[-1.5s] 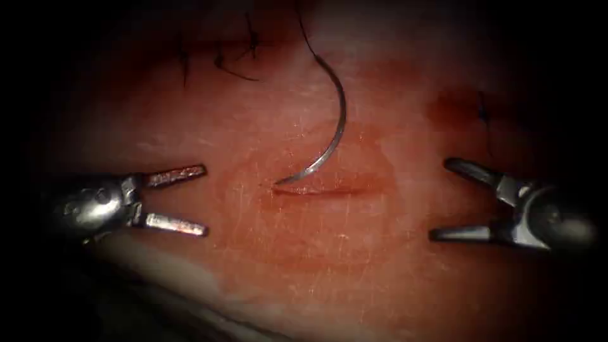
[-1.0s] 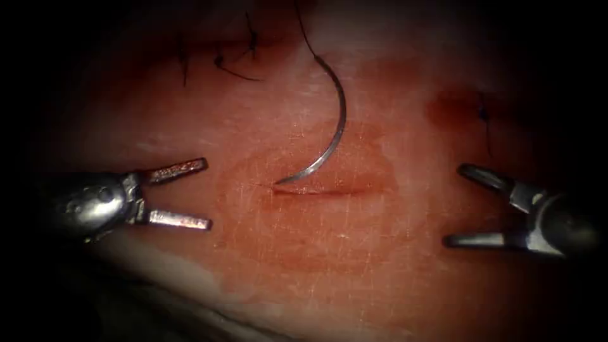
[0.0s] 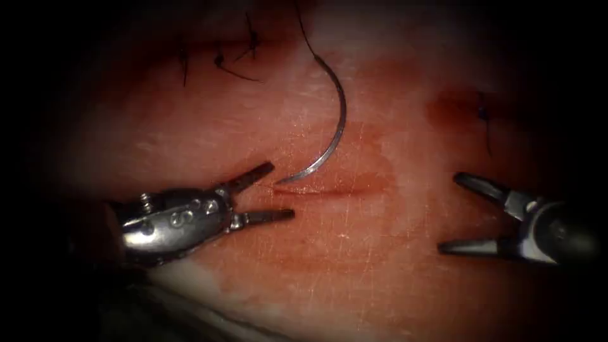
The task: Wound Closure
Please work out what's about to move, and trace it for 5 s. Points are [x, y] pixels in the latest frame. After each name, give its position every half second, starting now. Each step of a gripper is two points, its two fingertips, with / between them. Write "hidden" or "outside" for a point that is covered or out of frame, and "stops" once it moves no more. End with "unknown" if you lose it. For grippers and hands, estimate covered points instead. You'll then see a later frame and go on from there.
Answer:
curved suture needle: [333, 128] [329, 125] [326, 123] [324, 120] [322, 114] [314, 117] [325, 124] [328, 122] [334, 126] [350, 132] [327, 134]
left gripper: [273, 166]/[294, 215] [282, 168]/[296, 202] [291, 170]/[298, 189] [299, 170]/[302, 179] [294, 165]/[297, 175] [281, 169]/[285, 181] [278, 176]/[282, 190] [275, 175]/[280, 191] [276, 174]/[283, 195] [251, 121]/[290, 226] [280, 108]/[303, 200]
right gripper: [455, 178]/[439, 248] [449, 179]/[433, 250] [443, 180]/[427, 252] [439, 181]/[423, 253] [433, 174]/[414, 246] [425, 109]/[397, 169] [384, 85]/[357, 135] [353, 78]/[330, 121] [334, 87]/[324, 106] [358, 85]/[354, 103] [335, 81]/[334, 101]

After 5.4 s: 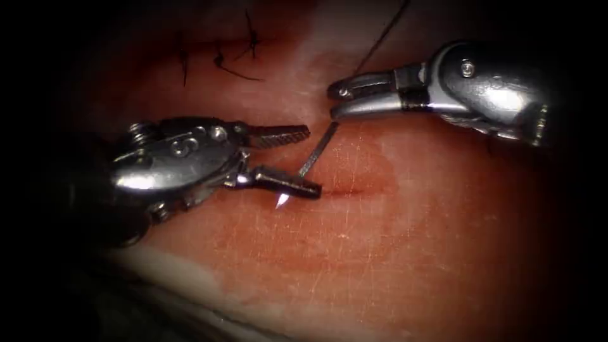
curved suture needle: [319, 144] [293, 173] [278, 168] [277, 155] [279, 150] [280, 150] [286, 151] [331, 138] [366, 136] [345, 135] [327, 131]
left gripper: [309, 131]/[320, 192] [301, 147]/[322, 189] [302, 154]/[314, 176] [304, 146]/[311, 164] [307, 143]/[314, 160] [309, 144]/[316, 160] [313, 145]/[322, 160] [308, 116]/[332, 176] [310, 148]/[329, 192] [315, 188]/[327, 217] [321, 211]/[328, 230]
right gripper: [329, 91]/[332, 113] [295, 120]/[302, 143] [287, 124]/[294, 151] [292, 85]/[274, 154] [306, 70]/[278, 135] [309, 76]/[282, 126] [283, 93]/[272, 117] [327, 79]/[316, 101] [350, 84]/[346, 109] [324, 88]/[321, 112] [305, 86]/[303, 110]

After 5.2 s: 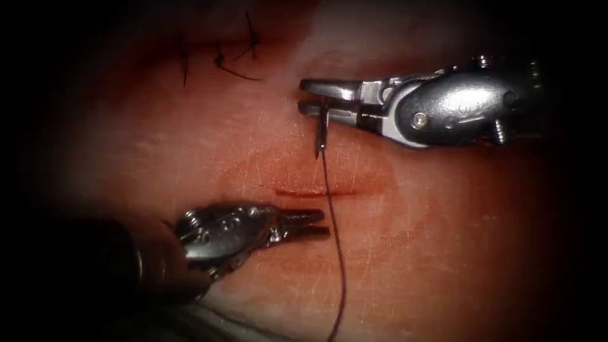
curved suture needle: [322, 129] [314, 136] [313, 152] [317, 166] [311, 175] [313, 168] [318, 158] [322, 147] [326, 133] [321, 136] [317, 142]
left gripper: [323, 216]/[329, 232] [320, 219]/[323, 228] [316, 217]/[318, 226] [315, 216]/[317, 225] [312, 215]/[314, 223] [312, 215]/[314, 224] [313, 216]/[315, 225] [314, 217]/[316, 226] [315, 217]/[317, 227] [313, 218]/[314, 227] [309, 218]/[310, 226]
right gripper: [300, 85]/[298, 107] [295, 95]/[294, 115] [295, 108]/[295, 125] [299, 126]/[299, 144] [293, 138]/[294, 156] [296, 130]/[295, 148] [302, 118]/[299, 136] [307, 105]/[303, 122] [312, 90]/[308, 107] [308, 92]/[304, 108] [303, 98]/[300, 114]

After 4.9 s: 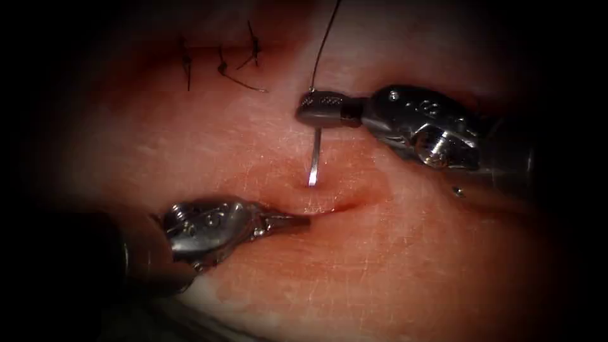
curved suture needle: [315, 143] [325, 138] [317, 162] [315, 192] [332, 181] [333, 149] [327, 140] [320, 143] [319, 154] [319, 150] [317, 147]
right gripper: [301, 99]/[297, 114] [313, 96]/[311, 113] [298, 126]/[298, 145] [298, 166]/[298, 181] [314, 155]/[314, 171] [312, 114]/[312, 133] [309, 108]/[308, 125] [304, 105]/[302, 121] [301, 119]/[299, 135] [304, 105]/[300, 121] [300, 102]/[296, 118]

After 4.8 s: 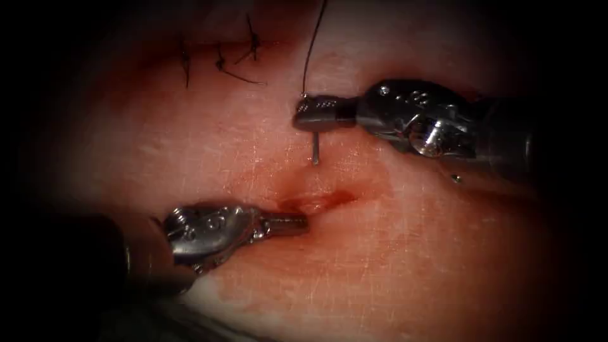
curved suture needle: [315, 149] [320, 144] [319, 141] [317, 137] [316, 135] [317, 133] [315, 143] [313, 150] [312, 183] stops
right gripper: [297, 105]/[294, 121] [303, 98]/[299, 114] [303, 93]/[299, 108] [300, 91]/[296, 105] [299, 88]/[295, 101] [300, 85]/[297, 98] [298, 105]/[295, 116] [295, 120]/[293, 130] [294, 155]/[291, 165] [305, 115]/[295, 161] [298, 119]/[293, 148]

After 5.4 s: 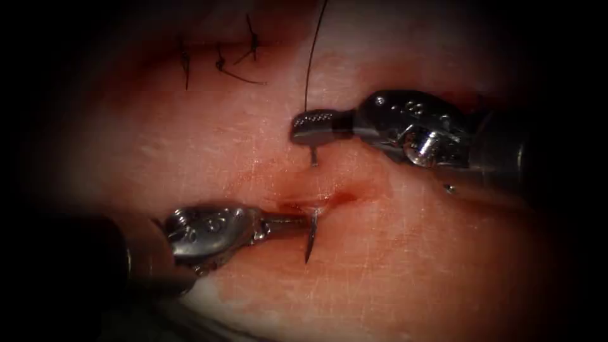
curved suture needle: [313, 185] [313, 193] [313, 200] [316, 199] [318, 197] [315, 200] [309, 203] [317, 247] [314, 272] [307, 234] [299, 157]
left gripper: [310, 219]/[312, 229] [309, 223]/[310, 232] [309, 226]/[308, 236] [314, 225]/[313, 243] [321, 221]/[319, 252] [330, 228]/[328, 255] [334, 236]/[333, 255] [350, 279]/[348, 300] [346, 307]/[343, 327] [339, 272]/[336, 294] [333, 199]/[333, 223]
right gripper: [293, 122]/[291, 137] [334, 101]/[329, 129] [376, 81]/[368, 121] [376, 86]/[367, 129] [366, 97]/[356, 140] [361, 100]/[351, 142] [357, 102]/[347, 143] [358, 114]/[348, 157] [359, 123]/[349, 166] [357, 144]/[351, 177] [352, 173]/[352, 189]

